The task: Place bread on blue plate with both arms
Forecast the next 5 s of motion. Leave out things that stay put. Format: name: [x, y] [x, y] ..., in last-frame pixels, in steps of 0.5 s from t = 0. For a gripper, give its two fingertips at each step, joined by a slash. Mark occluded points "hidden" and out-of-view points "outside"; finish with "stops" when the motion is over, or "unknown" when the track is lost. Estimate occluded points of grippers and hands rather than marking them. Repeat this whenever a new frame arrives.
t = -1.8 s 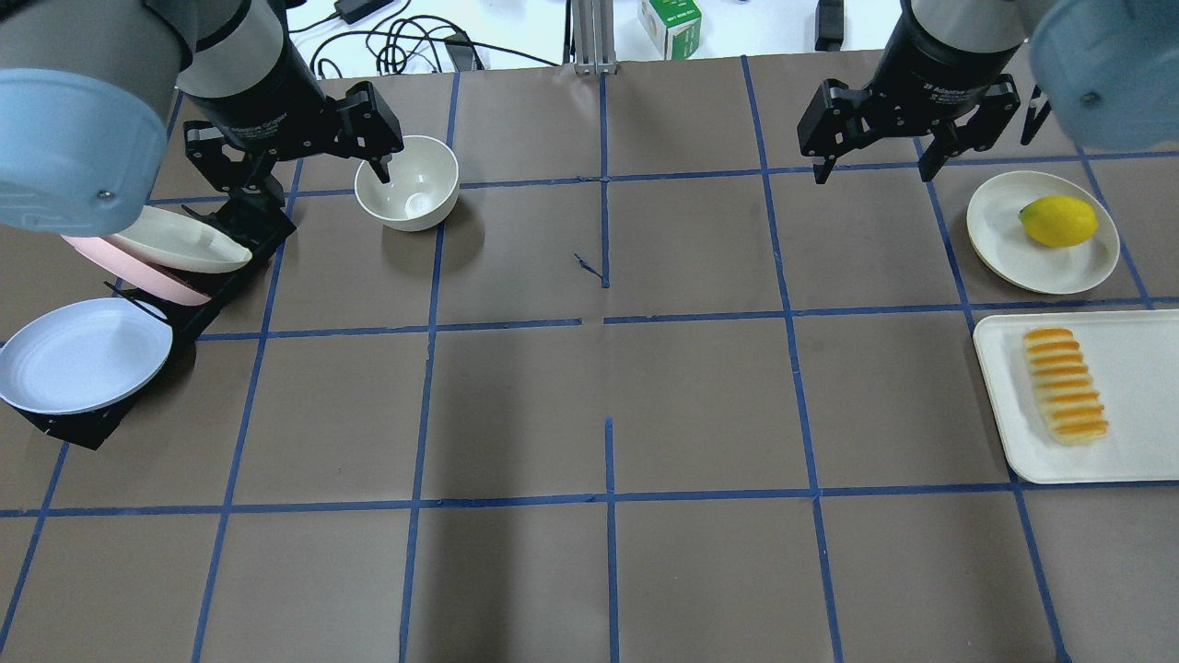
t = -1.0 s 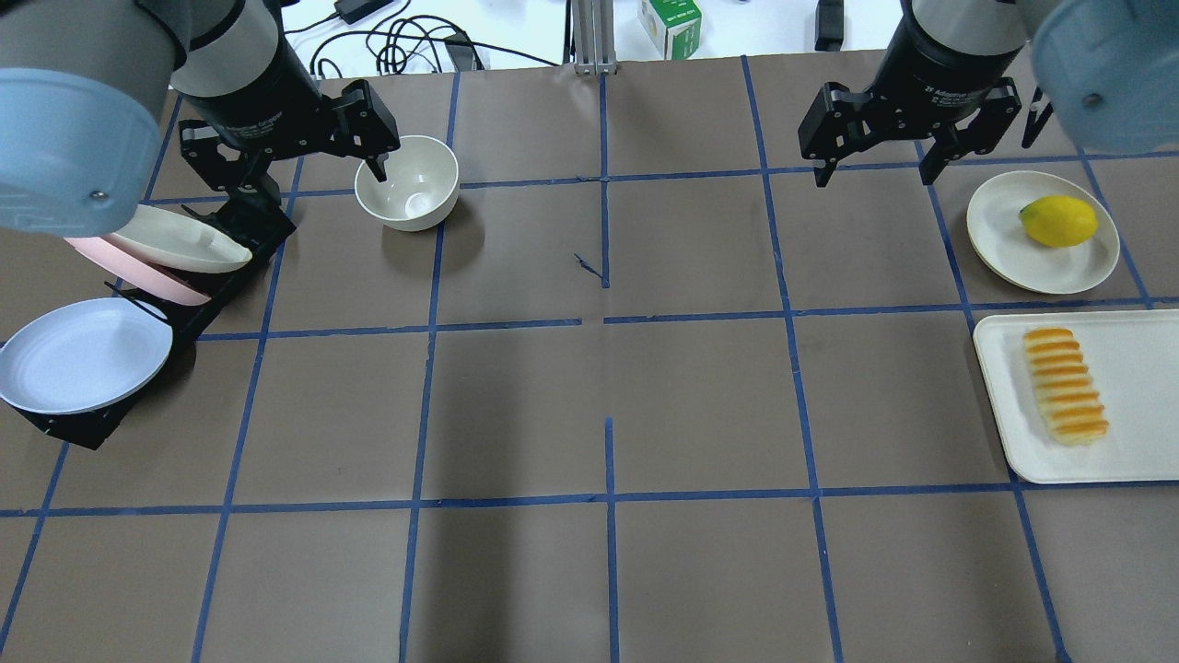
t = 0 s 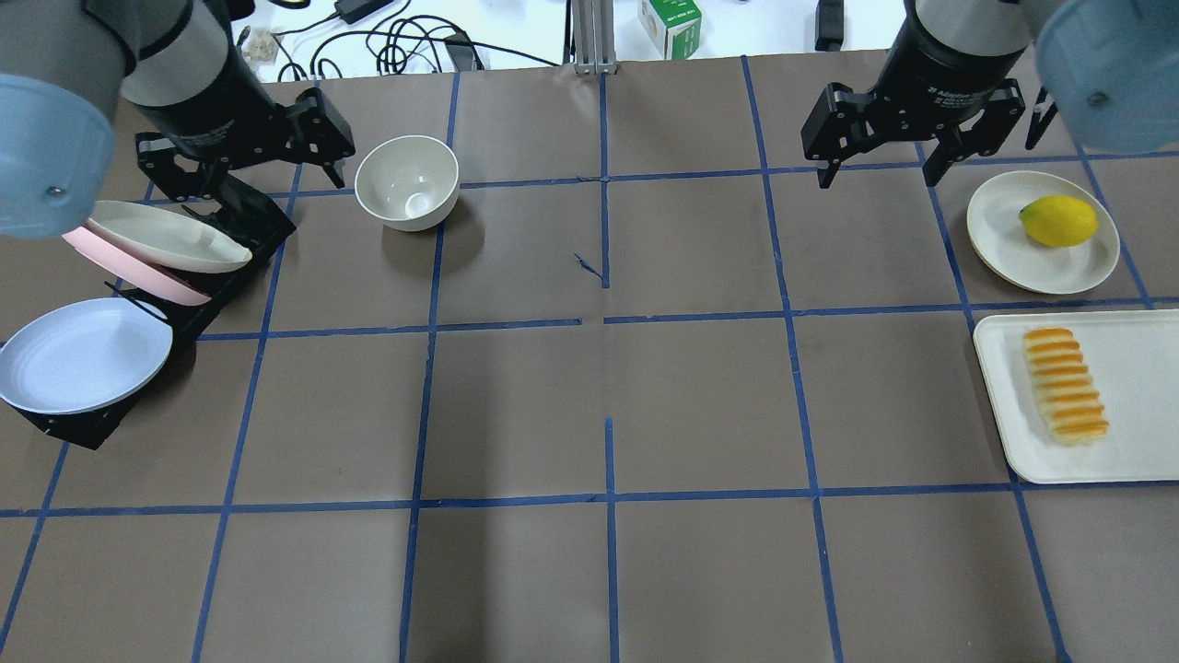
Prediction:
blue plate: [85, 355] [85, 355] [85, 355] [85, 355] [85, 355] [85, 355] [85, 355] [76, 355] [62, 354] [48, 354] [6, 317]
robot's left gripper: [239, 207]/[331, 181] [81, 240]/[168, 194] outside/[54, 279] outside/[30, 328] outside/[27, 344] outside/[26, 366] outside/[26, 383] outside/[20, 387] [3, 391]/[3, 391] outside outside

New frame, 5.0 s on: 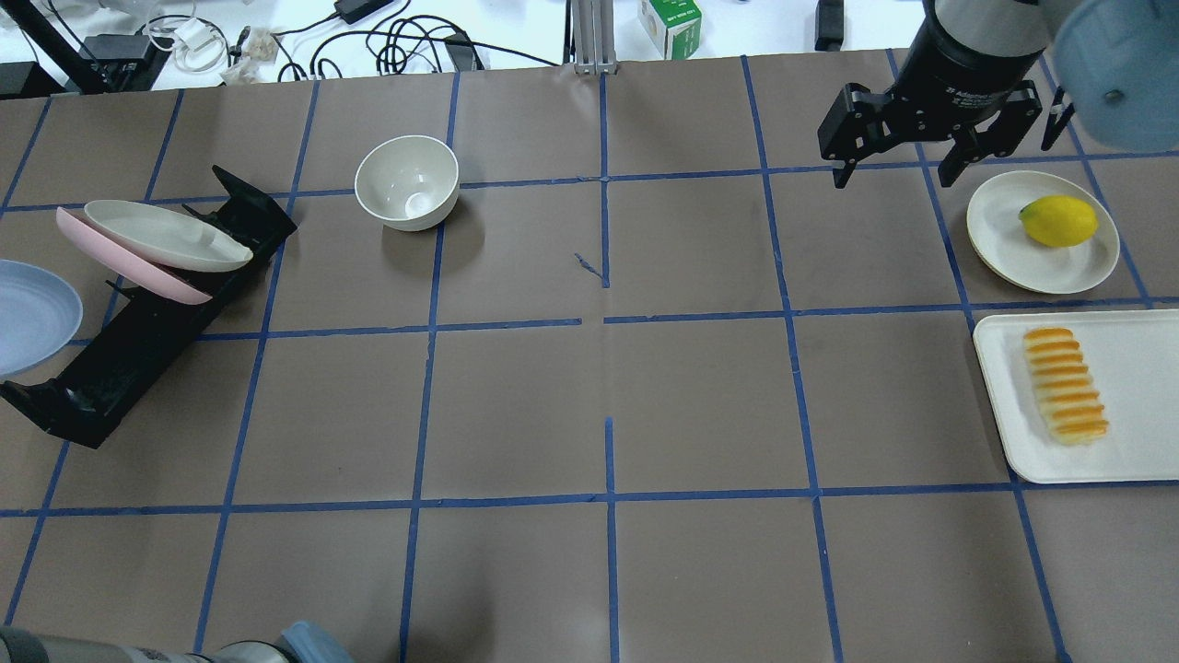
blue plate: [6, 317] [26, 288] [179, 226] [357, 215] [517, 232] [585, 274] [596, 287] stops
ridged bread loaf: [1065, 385] [1065, 385] [1065, 385] [1065, 385] [1065, 385] [1065, 385] [1078, 370] [1097, 349] [1002, 296] [817, 278] [643, 273]
robot's left gripper: outside outside [85, 262]/[85, 262] [290, 250]/[290, 250] [452, 262]/[452, 262] [536, 308]/[536, 308] [512, 310]/[522, 304] [470, 250]/[526, 217] [447, 161]/[522, 133] [404, 186]/[494, 164] [355, 199]/[455, 182]
robot's right gripper: [841, 179]/[939, 179] [861, 178]/[959, 177] [1002, 240]/[1090, 238] [1025, 324]/[1104, 325] [1027, 363]/[1101, 360] [1026, 377]/[1096, 371] [1038, 379]/[1074, 375] [1079, 349]/[1093, 347] [993, 287]/[1004, 286] [802, 254]/[813, 253] [642, 252]/[652, 252]

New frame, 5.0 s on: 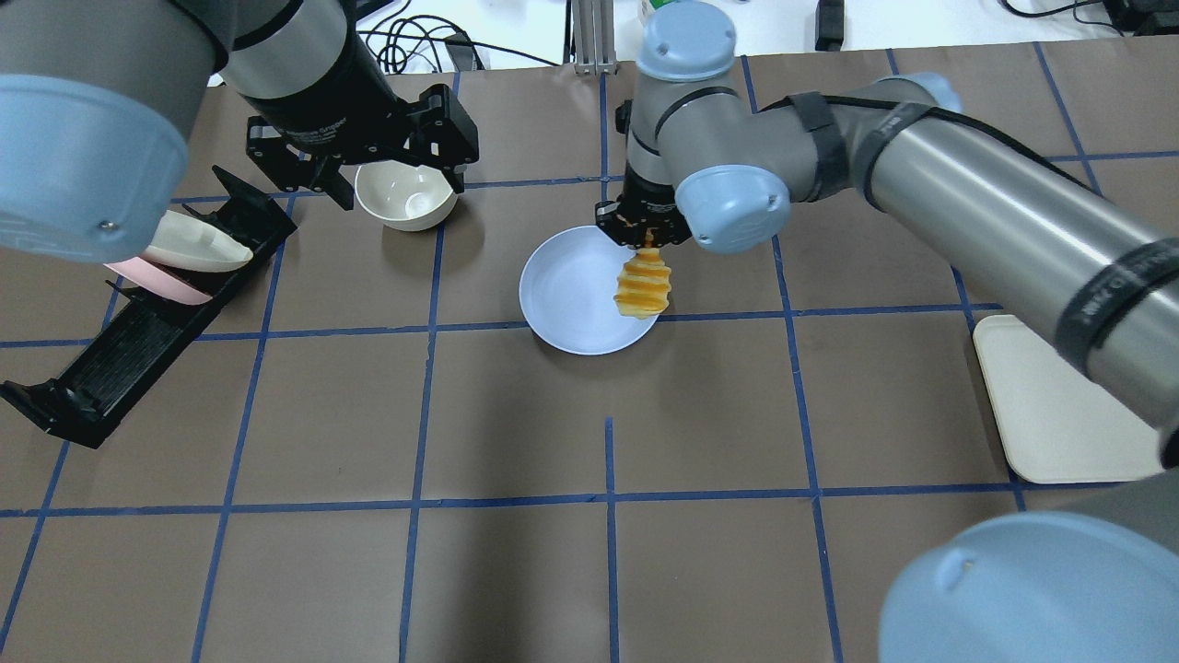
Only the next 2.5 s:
ridged bread loaf: [643, 273] [625, 278] [608, 284] stops
robot's left gripper: [355, 199]/[455, 182] [269, 159]/[369, 135] [282, 180]/[378, 149] [293, 170]/[388, 155] [300, 183]/[394, 177] [293, 174]/[388, 167]
robot's right gripper: [642, 252]/[652, 252] [594, 279]/[608, 280] [572, 274]/[623, 276] [599, 234]/[666, 235] [741, 184]/[829, 180] [797, 193]/[893, 182]

